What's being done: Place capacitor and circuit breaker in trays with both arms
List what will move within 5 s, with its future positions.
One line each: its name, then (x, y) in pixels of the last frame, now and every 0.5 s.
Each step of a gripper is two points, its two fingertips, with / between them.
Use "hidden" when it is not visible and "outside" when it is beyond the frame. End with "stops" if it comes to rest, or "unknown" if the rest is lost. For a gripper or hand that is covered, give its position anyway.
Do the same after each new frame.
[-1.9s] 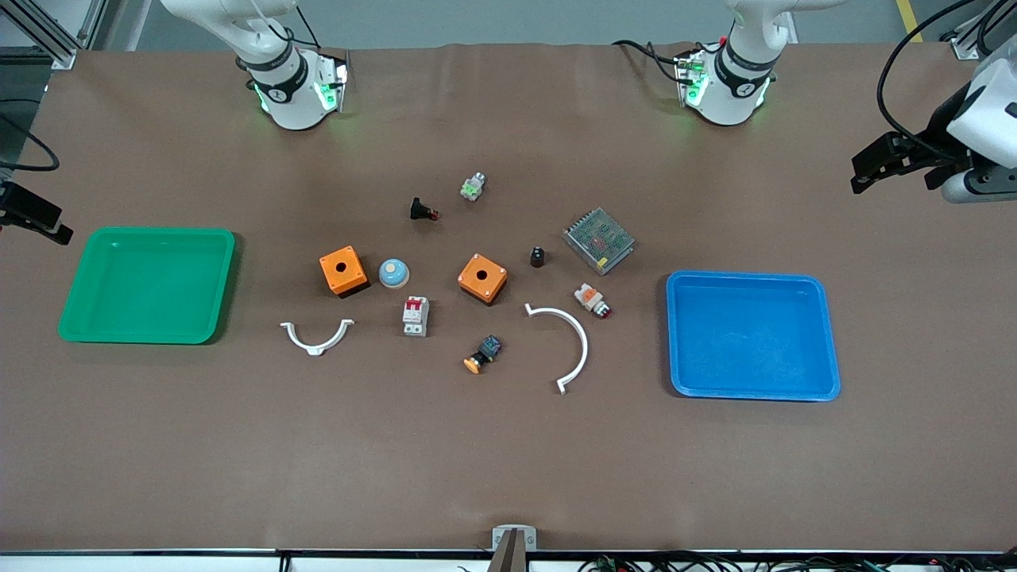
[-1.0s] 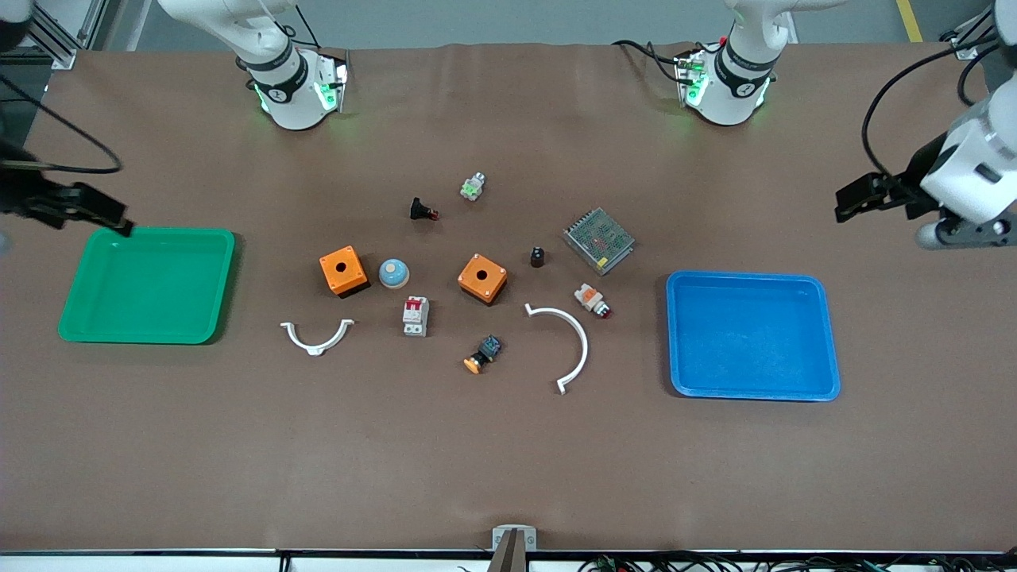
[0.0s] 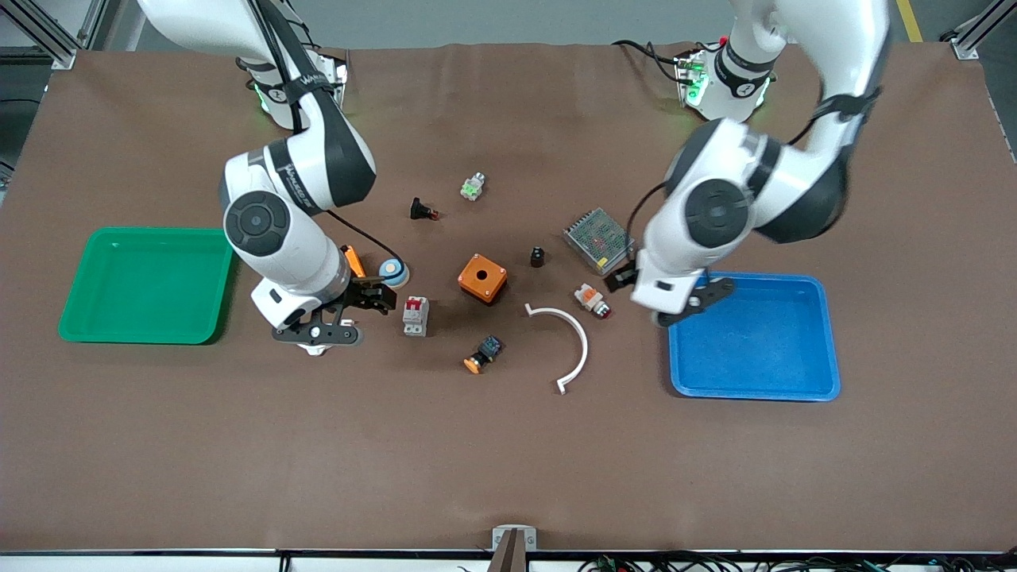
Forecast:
white and red circuit breaker: (415, 316) (415, 316) (415, 316) (415, 316) (389, 310) (330, 294) (272, 278) (188, 275) (141, 286) (129, 283) (139, 284)
small black cylindrical capacitor: (537, 256) (537, 256) hidden hidden hidden hidden hidden hidden hidden hidden (764, 321)
robot's left gripper: (616, 281)/(660, 258) (556, 280)/(588, 252) (539, 276)/(562, 252) (533, 269)/(554, 247) (531, 266)/(548, 248) (533, 264)/(542, 254) (556, 280)/(566, 268) (667, 321)/(676, 306) (733, 340)/(741, 326) (753, 330)/(762, 318) (763, 339)/(785, 315)
robot's right gripper: (336, 308)/(385, 310) (370, 313)/(416, 315) (383, 318)/(426, 320) (392, 314)/(433, 316) (404, 315)/(424, 316) (398, 309)/(416, 310) (285, 276)/(305, 280) (164, 273)/(185, 276) (126, 287)/(144, 287) (109, 282)/(128, 281) (122, 284)/(139, 284)

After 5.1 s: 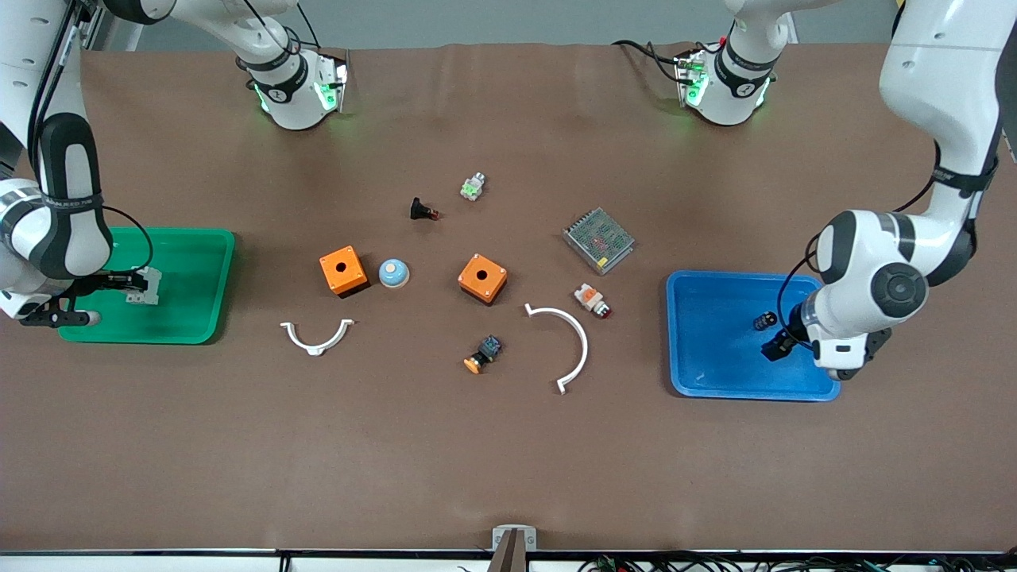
robot's left gripper: (768, 348)/(795, 319) (818, 346)/(855, 316) (853, 308)/(907, 287) (870, 272)/(936, 257) (865, 222)/(933, 213) (862, 210)/(929, 205) (853, 210)/(920, 206) (849, 209)/(916, 206) (842, 205)/(908, 203) stops
robot's right gripper: (125, 285)/(142, 285) (127, 288)/(145, 288) (109, 287)/(148, 285) (120, 242)/(164, 244) (142, 200)/(193, 209) (95, 199)/(156, 207) (80, 214)/(147, 218) (79, 221)/(145, 225) (88, 222)/(154, 224) (82, 233)/(149, 235) (52, 233)/(117, 238)

